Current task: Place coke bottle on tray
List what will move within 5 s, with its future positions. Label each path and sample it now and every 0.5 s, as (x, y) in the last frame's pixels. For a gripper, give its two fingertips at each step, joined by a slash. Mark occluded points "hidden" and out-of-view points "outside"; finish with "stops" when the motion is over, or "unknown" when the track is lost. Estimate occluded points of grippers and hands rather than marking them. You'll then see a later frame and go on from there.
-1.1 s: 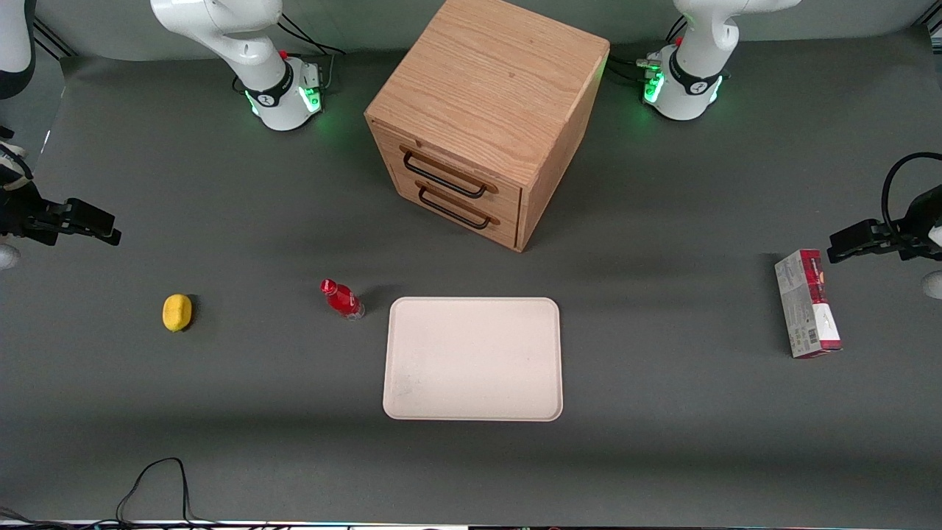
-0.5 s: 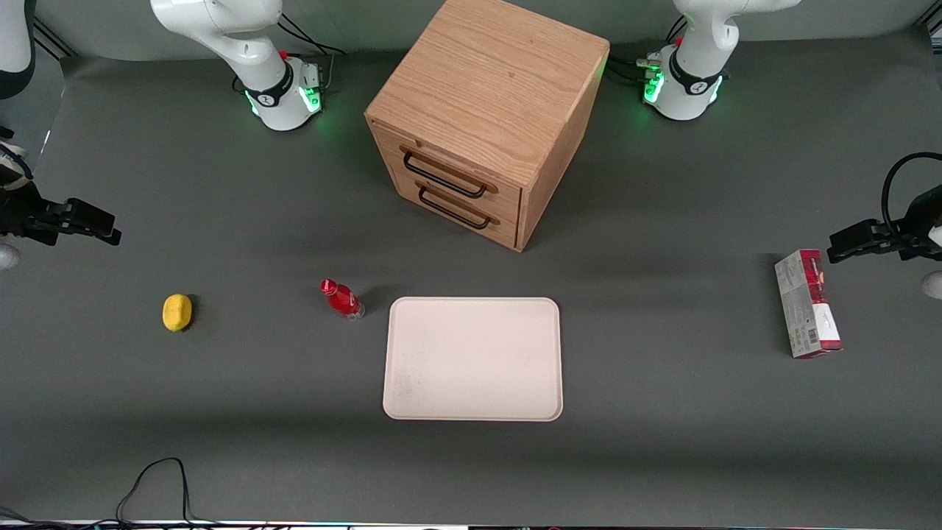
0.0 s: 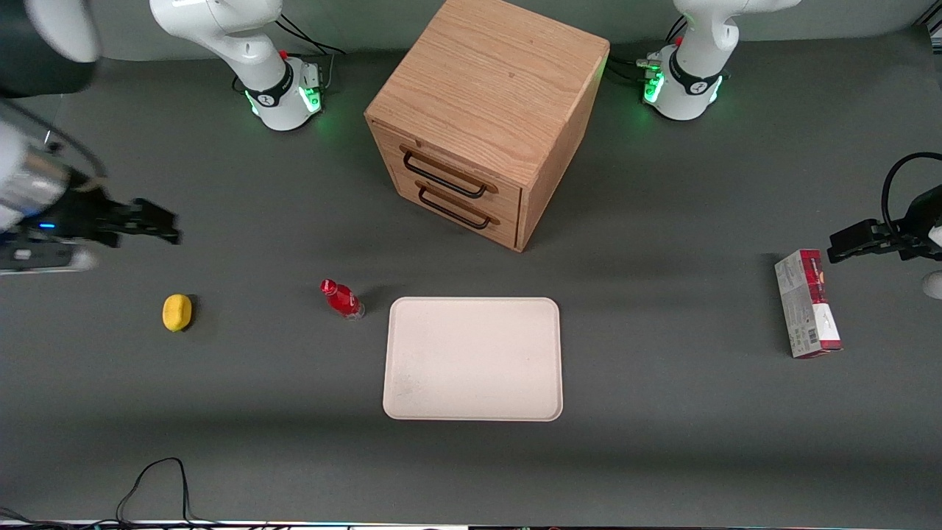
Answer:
red coke bottle: (343, 299) (343, 299) (343, 299) (343, 299) (343, 299) (343, 300) (343, 302) (318, 292) (297, 277) (352, 306) (393, 341)
gripper: (127, 242)/(183, 239) (261, 262)/(316, 259) (275, 283)/(326, 281) (300, 295)/(345, 294) (311, 291)/(353, 290) (317, 291)/(349, 290) (326, 293)/(341, 293) (296, 278)/(314, 277) (271, 258)/(292, 256) (342, 306)/(361, 303) (374, 326)/(392, 323)

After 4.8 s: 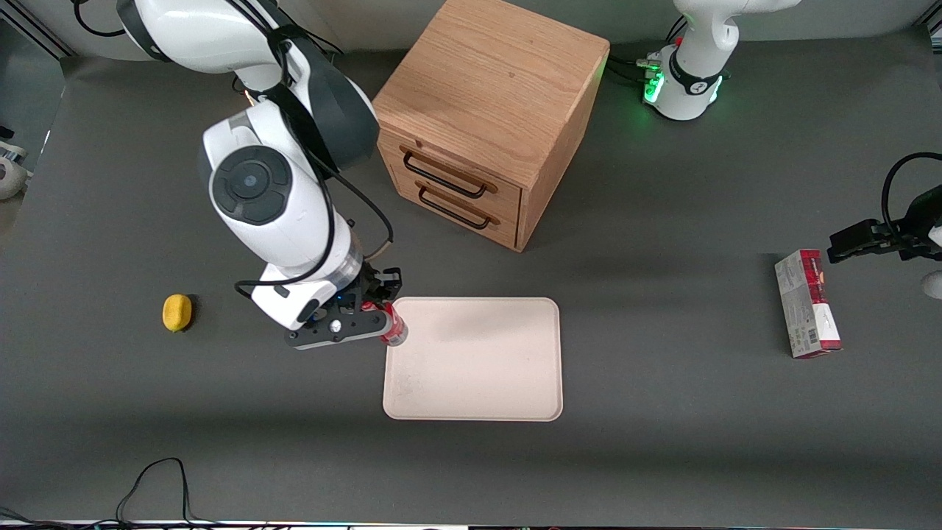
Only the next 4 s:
red coke bottle: (384, 321) (402, 362) (400, 372) stops
gripper: (363, 308)/(382, 304) (384, 352)/(400, 350) (385, 365)/(401, 363) (371, 367)/(413, 361) (320, 317)/(376, 309) (194, 268)/(258, 263) (66, 265)/(126, 260) (66, 251)/(123, 247) (62, 243)/(121, 241)

